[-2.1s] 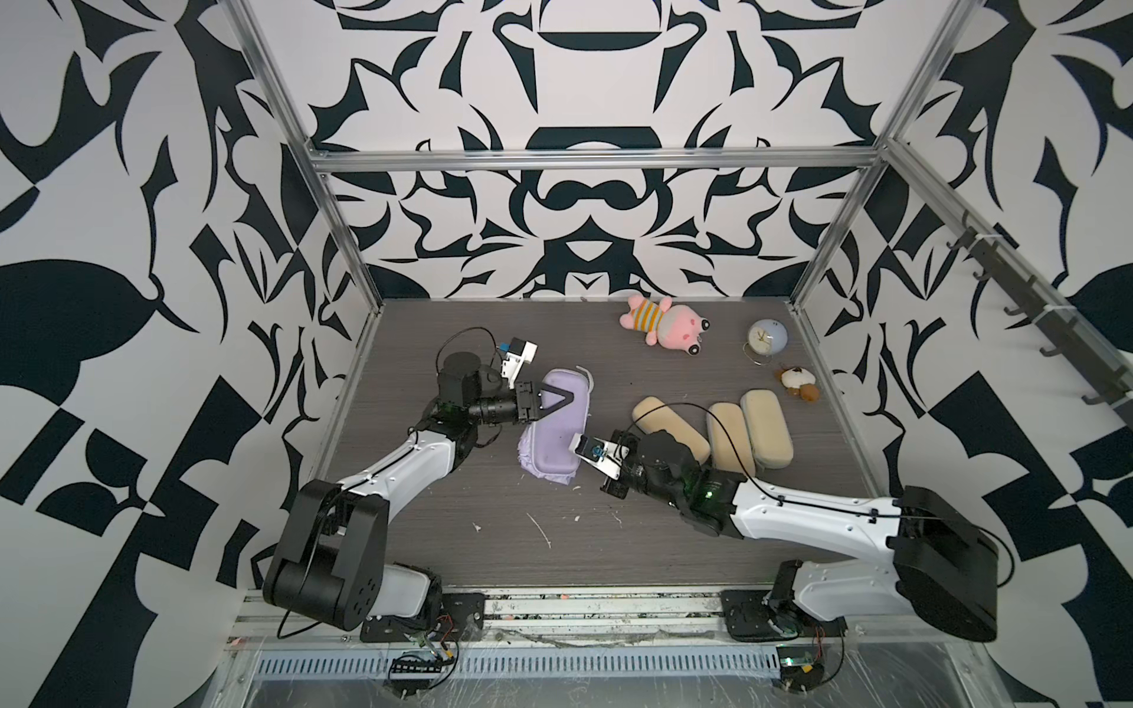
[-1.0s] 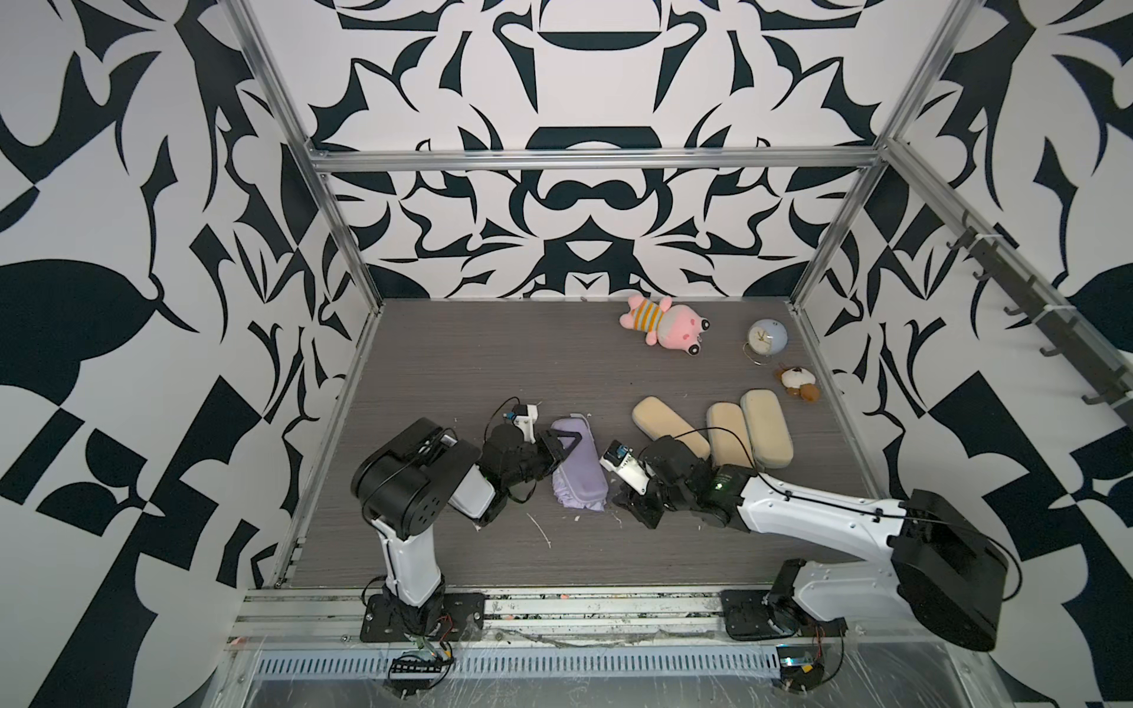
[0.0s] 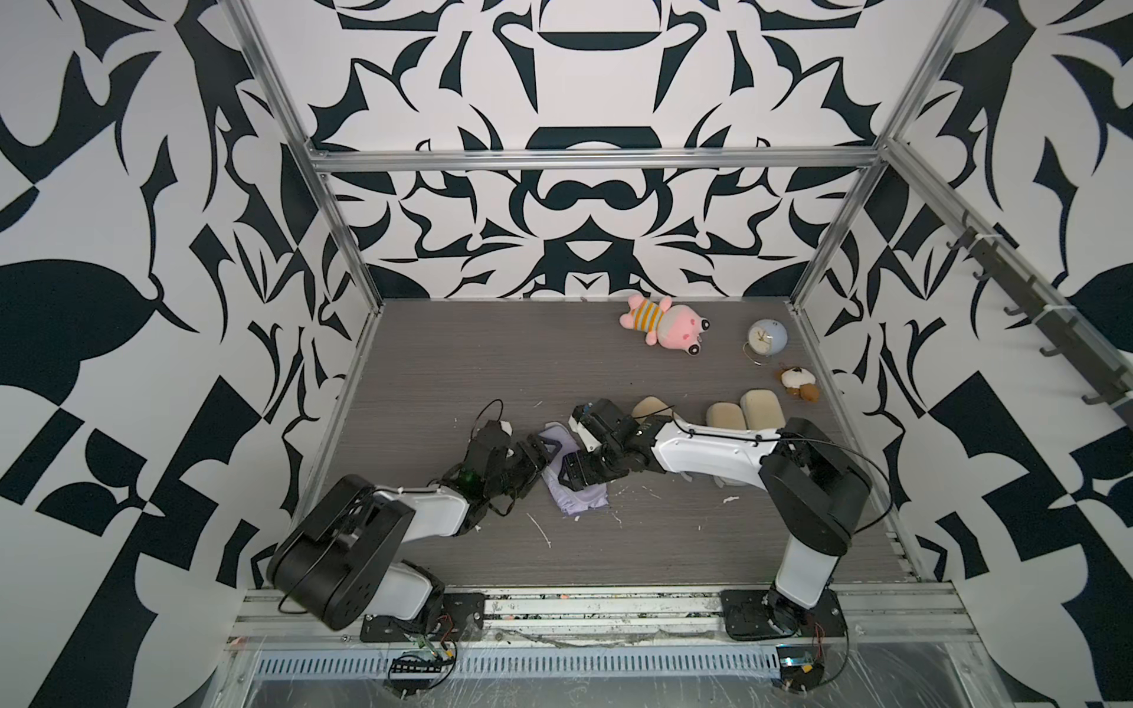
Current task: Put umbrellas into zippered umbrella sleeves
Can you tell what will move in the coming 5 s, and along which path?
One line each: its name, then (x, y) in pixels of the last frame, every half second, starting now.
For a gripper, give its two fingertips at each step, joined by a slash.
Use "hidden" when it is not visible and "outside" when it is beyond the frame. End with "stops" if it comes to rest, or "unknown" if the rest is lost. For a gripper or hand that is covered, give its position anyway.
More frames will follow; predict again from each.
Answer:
lavender zippered umbrella sleeve: (572, 469) (572, 467) (579, 466) (582, 466) (582, 466) (577, 457) (574, 450) (582, 458) (597, 480) stops
left gripper: (561, 444)/(556, 455) (561, 450)/(556, 458) (569, 450)/(562, 458) (573, 451)/(566, 460) (575, 451)/(568, 460) (572, 442)/(566, 451) (570, 434)/(565, 444) (581, 444)/(574, 453) (595, 464)/(586, 471) (575, 462)/(568, 469) (589, 483)/(578, 489)
right gripper: (558, 476)/(566, 485) (558, 474)/(566, 483) (600, 479)/(606, 485) (612, 470)/(617, 478) (603, 470)/(608, 478) (592, 466)/(597, 473) (584, 460)/(590, 469) (581, 458)/(591, 471) (598, 480)/(605, 485) (593, 474)/(600, 480) (593, 471)/(600, 477)

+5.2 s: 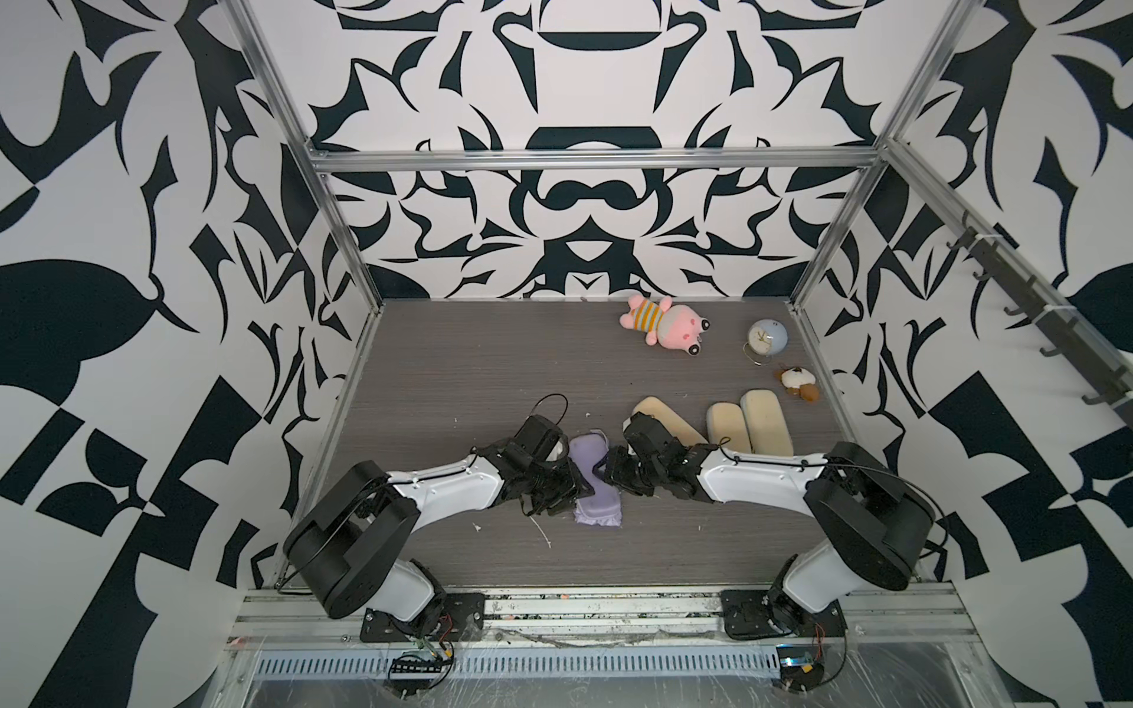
lavender zippered umbrella sleeve: (595, 478) (598, 473) (593, 472) (586, 470) stops
left gripper: (595, 492)/(582, 497) (601, 489)/(590, 494) (595, 482)/(585, 488) (587, 474)/(578, 480) (579, 466)/(570, 473) (578, 463)/(569, 468) (575, 458)/(566, 462) (575, 458)/(566, 462) (575, 457)/(566, 460) (575, 455)/(566, 459) (578, 465)/(571, 469)
right gripper: (593, 469)/(600, 476) (599, 473)/(606, 481) (595, 477)/(602, 483) (588, 480)/(596, 486) (581, 483)/(589, 489) (606, 493)/(612, 497) (606, 506)/(611, 511) (592, 502)/(596, 508) (588, 499)/(592, 505) (583, 496)/(589, 503) (576, 506)/(581, 513)

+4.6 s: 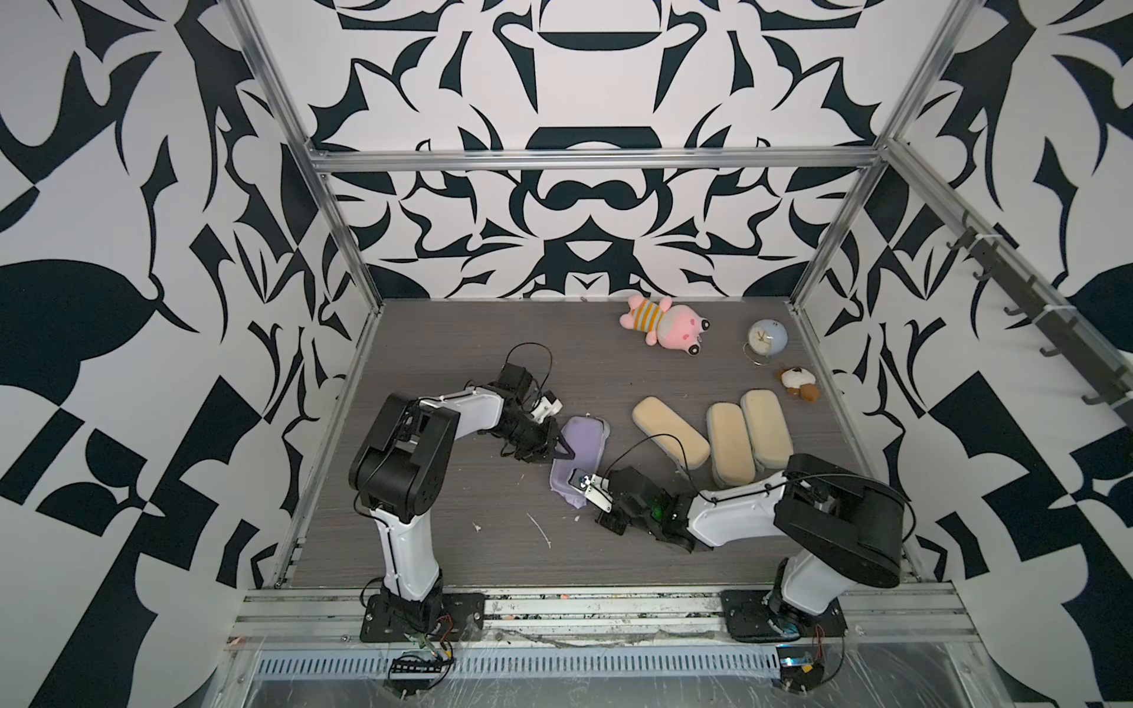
lavender zippered umbrella sleeve: (577, 460) (582, 466) (589, 462) (593, 466) (601, 466) (610, 456) (612, 444) (610, 433) (611, 440) (612, 451) (612, 458)
left gripper: (575, 455)/(566, 458) (581, 464)/(574, 469) (589, 463)/(581, 470) (591, 466)/(582, 473) (600, 467)/(591, 474) (611, 459)/(601, 466) (613, 446)/(604, 455) (607, 434)/(599, 445) (609, 444)/(600, 453) (610, 456)/(602, 462) (610, 462)/(601, 467)
right gripper: (582, 496)/(588, 503) (574, 506)/(580, 513) (590, 497)/(595, 504) (618, 483)/(624, 490) (615, 483)/(621, 490) (617, 477)/(623, 484) (617, 466)/(622, 474) (615, 455)/(619, 466) (609, 467)/(616, 476) (608, 481)/(616, 489) (614, 490)/(621, 497)

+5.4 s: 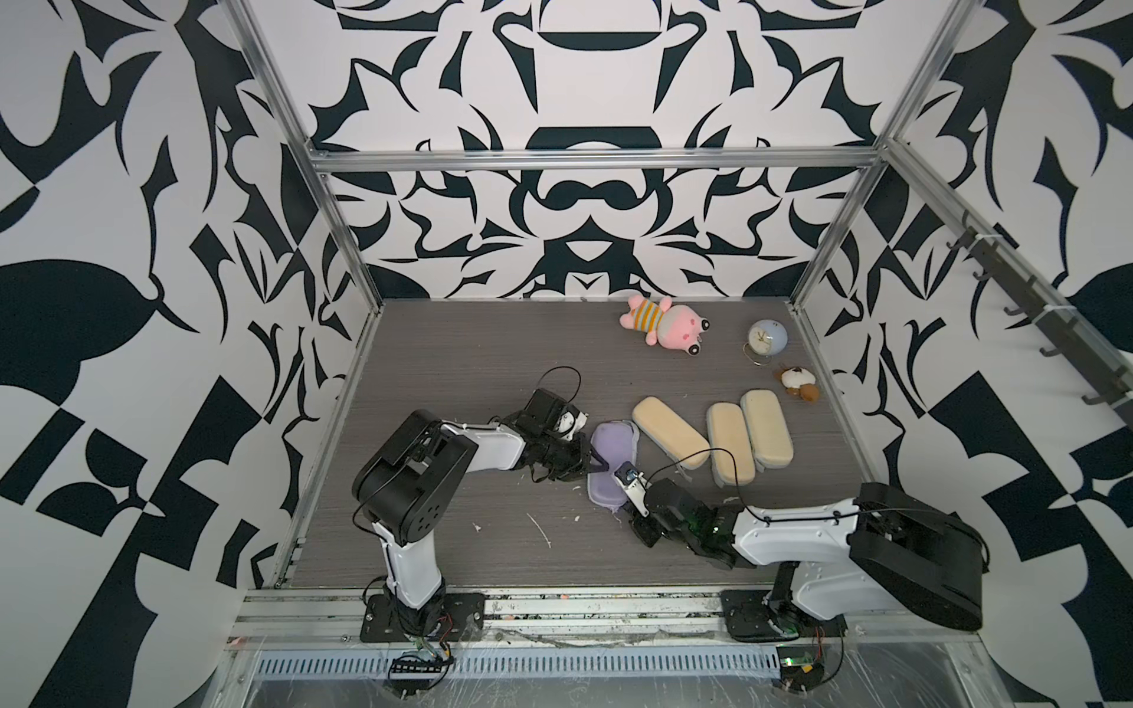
lavender zippered umbrella sleeve: (612, 464) (612, 464) (613, 465) (615, 468) (617, 470) (606, 442) (594, 425) (578, 423) (566, 412) (563, 412) (555, 408)
left gripper: (609, 467)/(600, 471) (610, 468)/(601, 473) (612, 470)/(603, 476) (614, 473)/(605, 479) (616, 476)/(607, 483) (599, 437)/(594, 447) (587, 402)/(582, 413) (570, 381)/(565, 393) (555, 372)/(550, 384) (553, 371)/(549, 383) (544, 368)/(541, 381)
right gripper: (620, 497)/(625, 504) (609, 514)/(614, 521) (604, 517)/(610, 524) (610, 500)/(618, 506) (617, 483)/(625, 489) (607, 450)/(616, 457) (595, 432)/(604, 438) (603, 440)/(609, 446) (605, 435)/(611, 442) (583, 422)/(592, 431) (571, 416)/(581, 425)

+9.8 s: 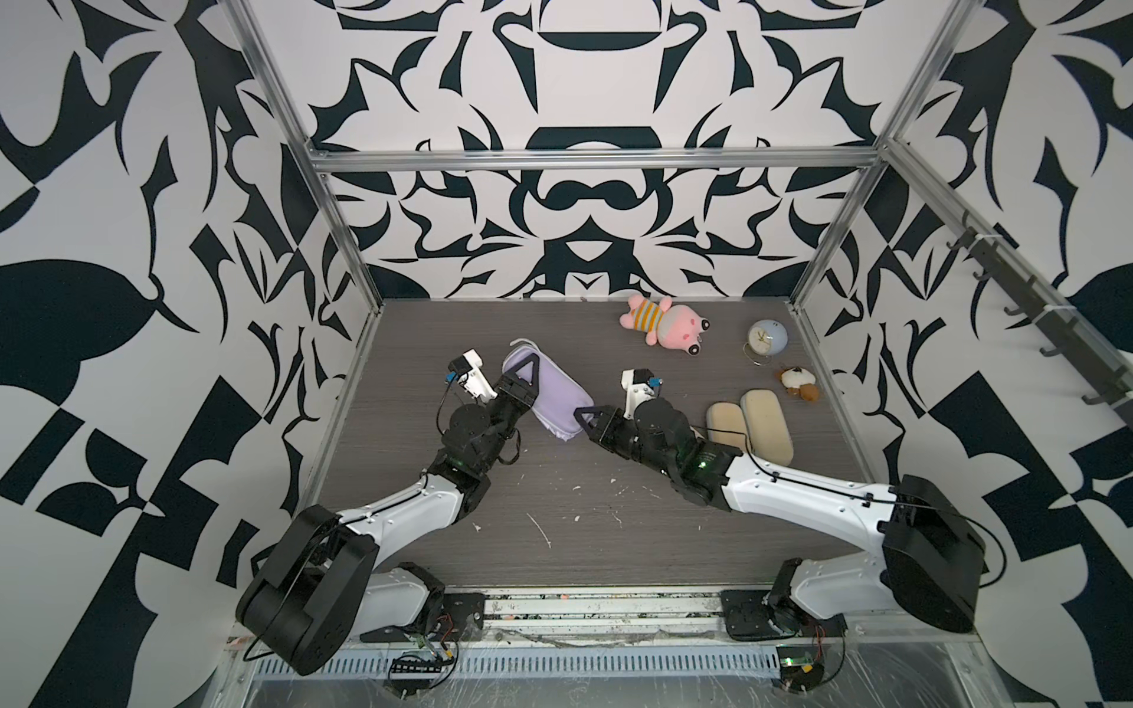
lavender zippered umbrella sleeve: (549, 393) (554, 398) (558, 404) (562, 408) (552, 401) (538, 392) (544, 394) (544, 398) (543, 399) (540, 405) (535, 415)
left gripper: (535, 352)/(536, 366) (547, 358)/(546, 370) (559, 363)/(555, 375) (568, 367)/(563, 378) (559, 361)/(553, 371) (547, 351)/(542, 361) (562, 355)/(556, 364) (563, 359)/(556, 368) (561, 361)/(555, 369) (559, 367)/(552, 376) (551, 379)/(543, 388)
right gripper: (574, 411)/(581, 421) (576, 411)/(583, 420) (579, 411)/(586, 419) (568, 419)/(577, 427) (571, 427)/(579, 433) (588, 429)/(592, 434) (572, 445)/(577, 452) (565, 446)/(571, 453) (559, 450)/(564, 457) (548, 461)/(553, 467) (538, 468)/(544, 474)

